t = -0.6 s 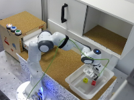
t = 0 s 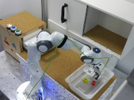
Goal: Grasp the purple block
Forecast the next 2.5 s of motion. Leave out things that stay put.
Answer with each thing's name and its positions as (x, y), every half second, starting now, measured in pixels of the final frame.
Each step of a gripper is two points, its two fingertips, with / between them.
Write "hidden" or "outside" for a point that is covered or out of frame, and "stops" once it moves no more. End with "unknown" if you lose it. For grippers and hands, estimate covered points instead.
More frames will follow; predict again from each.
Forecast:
robot gripper: (97, 79)/(91, 74) (95, 79)/(91, 74) (94, 79)/(91, 73) stops

